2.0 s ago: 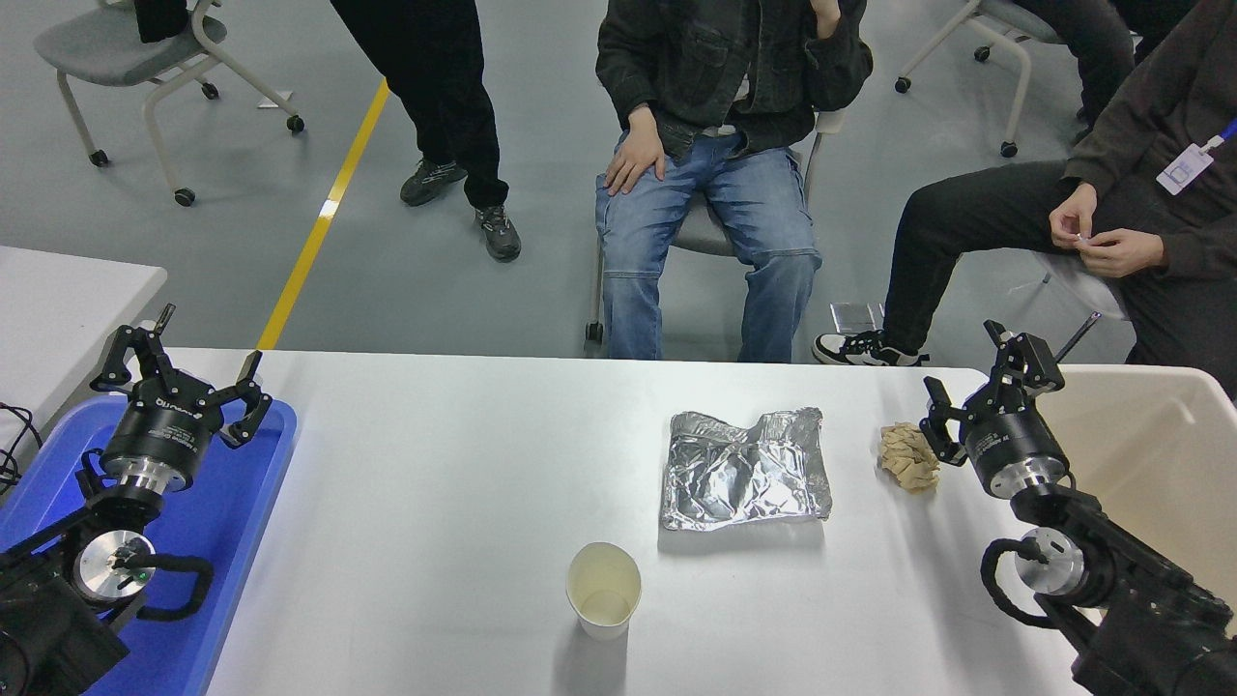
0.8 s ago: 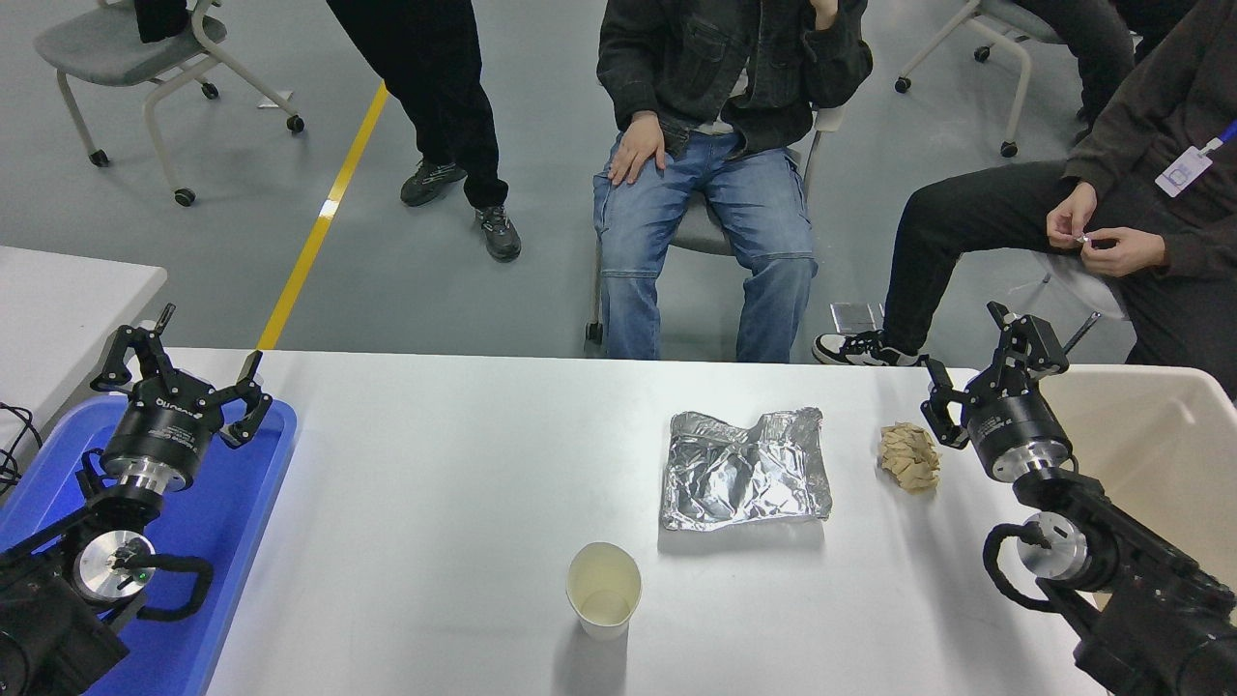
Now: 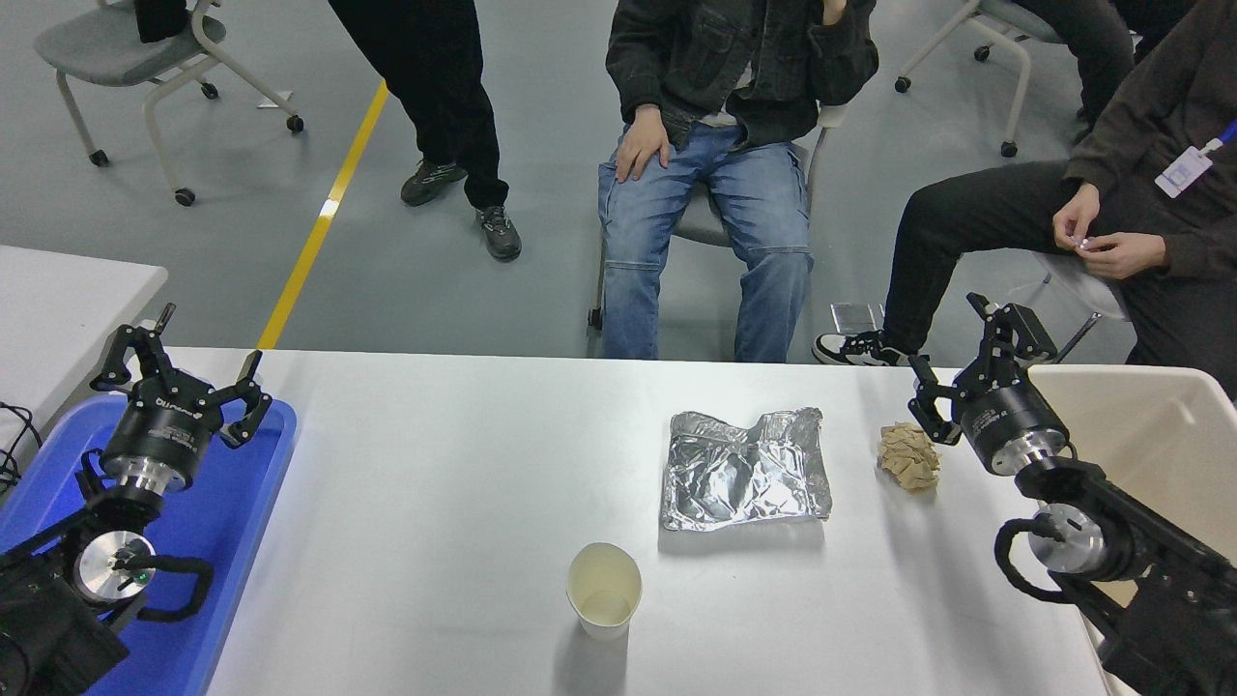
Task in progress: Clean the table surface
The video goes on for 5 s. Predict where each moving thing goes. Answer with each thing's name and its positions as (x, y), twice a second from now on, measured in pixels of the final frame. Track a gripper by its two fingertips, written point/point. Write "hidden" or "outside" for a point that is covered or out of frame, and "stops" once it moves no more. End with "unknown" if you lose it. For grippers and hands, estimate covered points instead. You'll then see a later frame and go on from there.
robot's right gripper: (975, 293)/(919, 349) (898, 304)/(864, 374) (774, 346)/(780, 417) (704, 430)/(748, 485) (617, 510)/(680, 543) (614, 554)/(684, 572) (607, 567)/(680, 580) (627, 570)/(703, 582) (606, 589)/(683, 601) (593, 591)/(663, 602) (596, 589)/(639, 595)

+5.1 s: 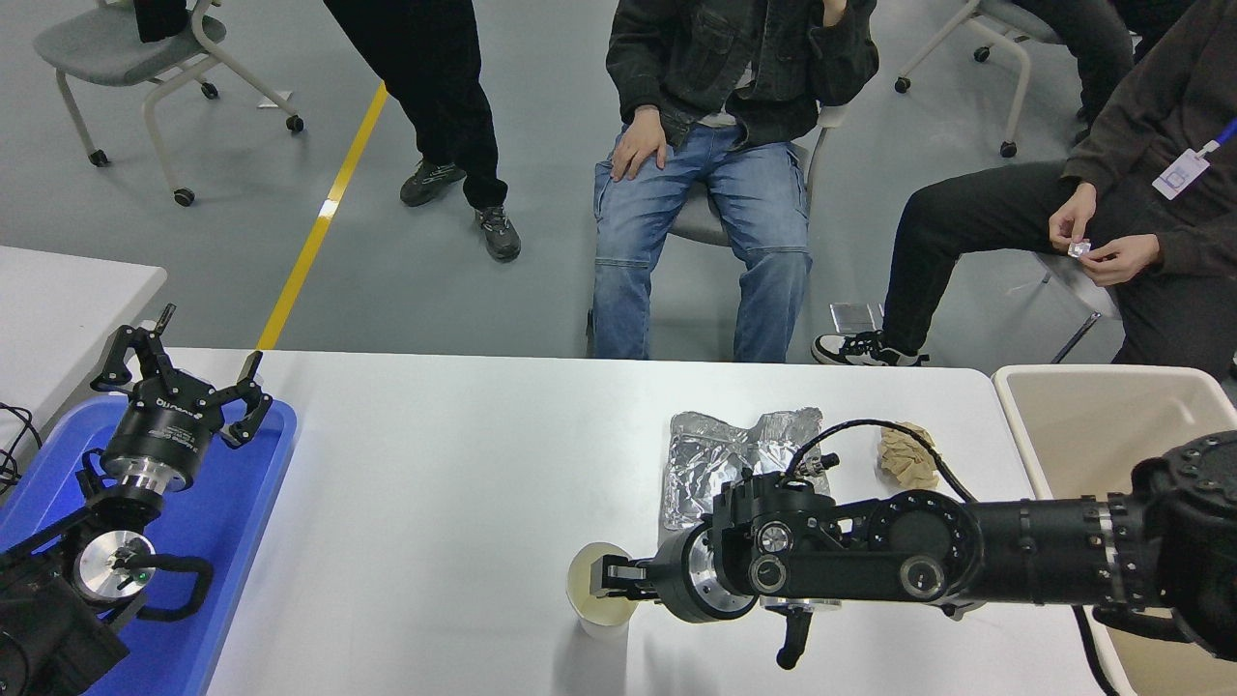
white paper cup: (603, 590) (593, 592) (612, 550) (670, 462) (792, 373) (988, 339) (1128, 362) (1203, 382) (1233, 452) (1230, 482) (1198, 511)
robot's right gripper: (607, 594)/(624, 597) (611, 603)/(611, 603) (629, 563)/(629, 563) (684, 459)/(684, 459) (805, 374)/(805, 374) (1014, 346)/(1014, 346) (1167, 376)/(1167, 376) outside outside outside (1233, 525)/(1233, 525)

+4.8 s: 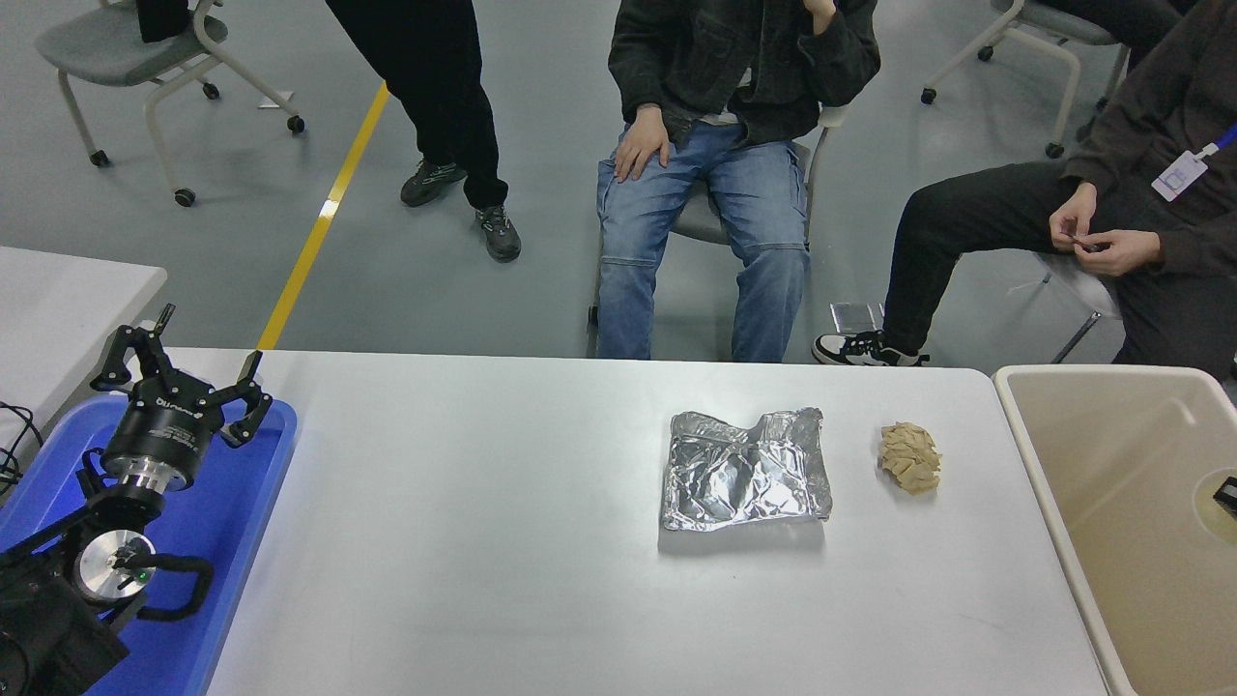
white paper cup: (1208, 503) (1183, 522) hidden hidden hidden hidden hidden hidden hidden hidden hidden
robot's right gripper: outside (1201, 521)/outside (1199, 522)/outside (1213, 501)/outside (1207, 458)/outside (1235, 437)/outside (1167, 381)/(1149, 457) (1104, 323)/(1041, 383) (1045, 297)/(976, 350) (1048, 292)/(978, 346) (971, 284)/(928, 354)

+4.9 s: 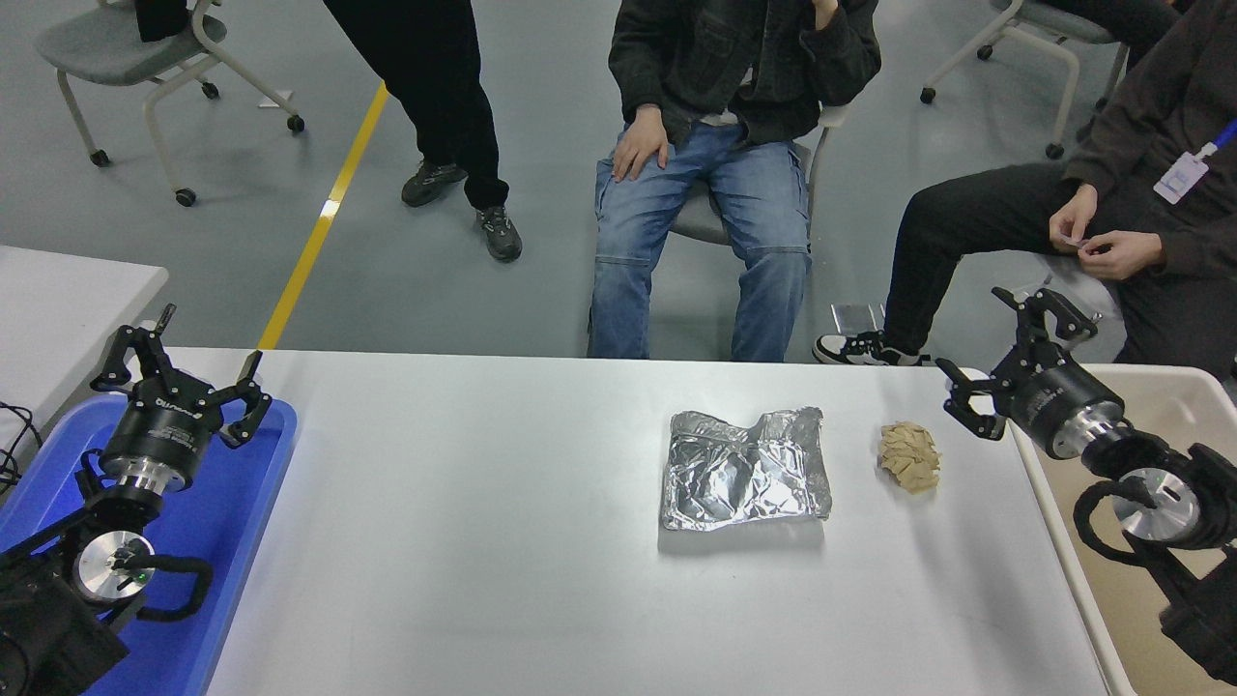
crumpled aluminum foil tray: (746, 470) (746, 470) (746, 470) (746, 470) (746, 470) (746, 470) (746, 470) (746, 470) (743, 470) (737, 467) (749, 444)
robot's right gripper: (992, 286)/(941, 352) (890, 311)/(883, 384) (820, 359)/(859, 408) (799, 403)/(863, 425) (800, 434)/(867, 447) (775, 457)/(841, 464) (763, 467)/(827, 472) (773, 464)/(819, 468) (797, 469)/(797, 469) (796, 471)/(796, 471) (799, 446)/(799, 446)

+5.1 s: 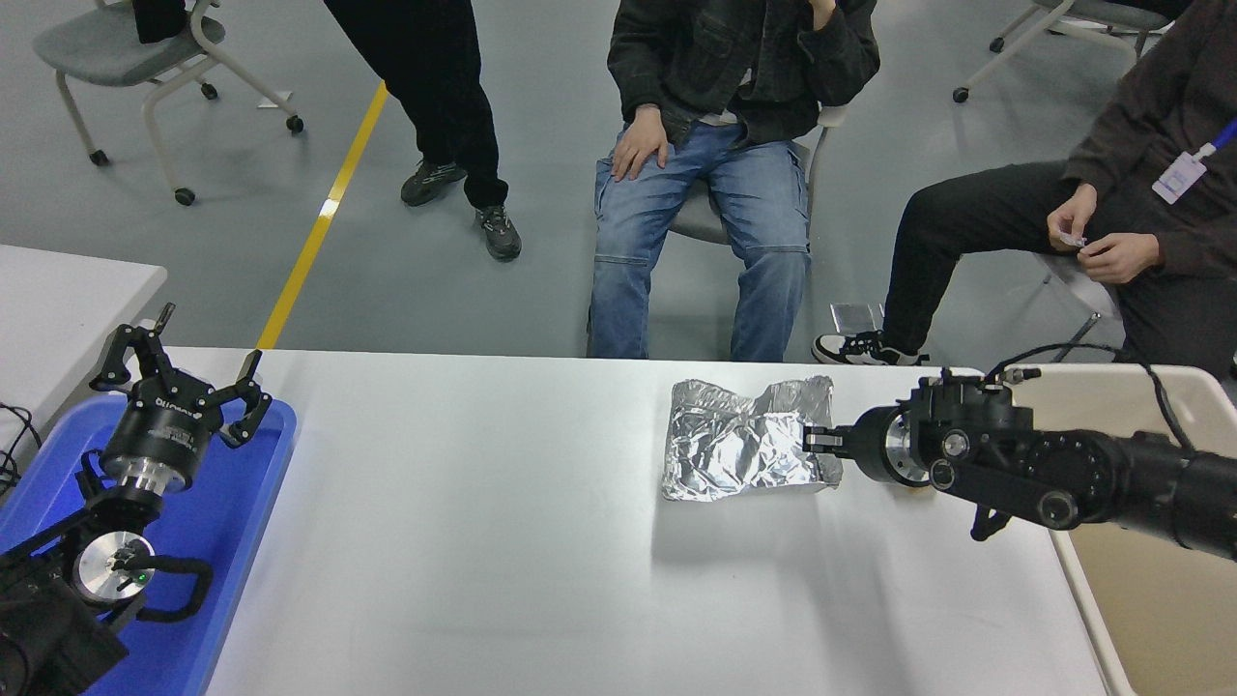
crumpled aluminum foil tray: (752, 439) (800, 393) (846, 339) (922, 306) (1076, 329) (1178, 376) (1201, 425) (1211, 453) (1214, 473) (1183, 491) (1145, 523)
robot's right gripper: (806, 443)/(806, 443) (857, 400)/(857, 400) (907, 336)/(907, 336) (985, 305)/(985, 305) (1148, 342)/(1148, 342) outside outside outside outside outside (1227, 524)/outside

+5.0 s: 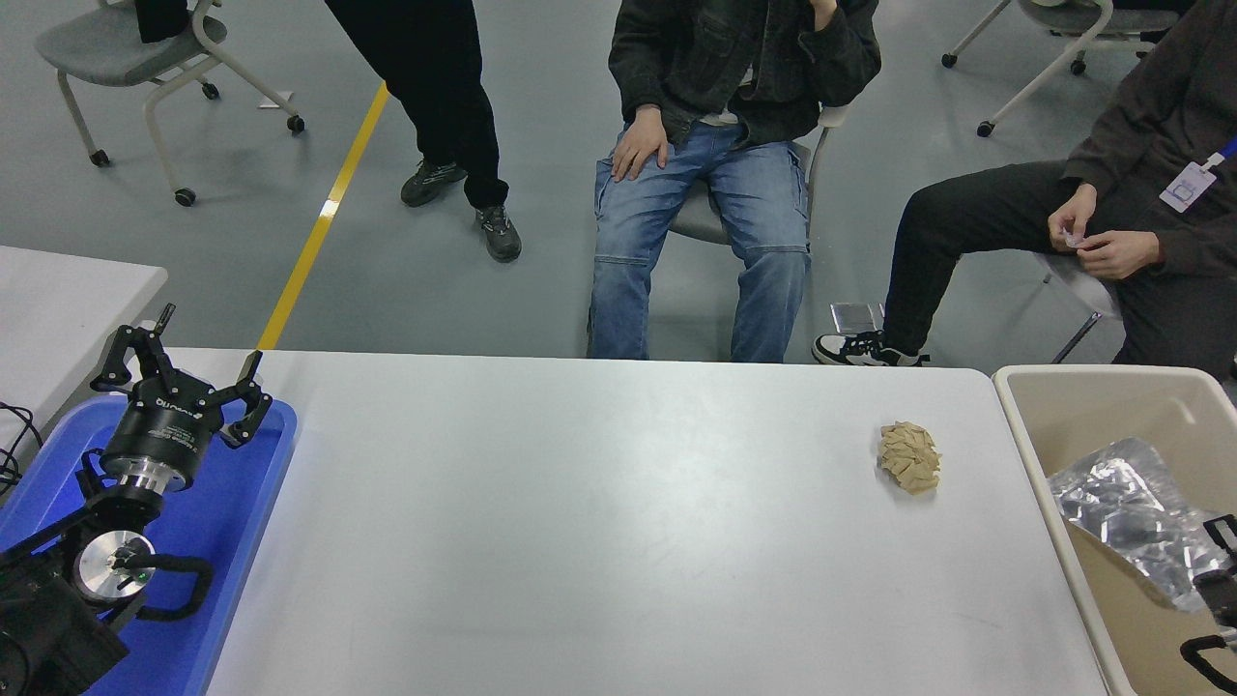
robot's right gripper: (1226, 523)/outside (1235, 522)/outside outside outside (1206, 369)/(1160, 439) (1149, 293)/(1082, 355) (1063, 282)/(996, 337) (1018, 278)/(958, 330) (972, 279)/(939, 345) (891, 331)/(904, 397) (871, 365)/(916, 415)

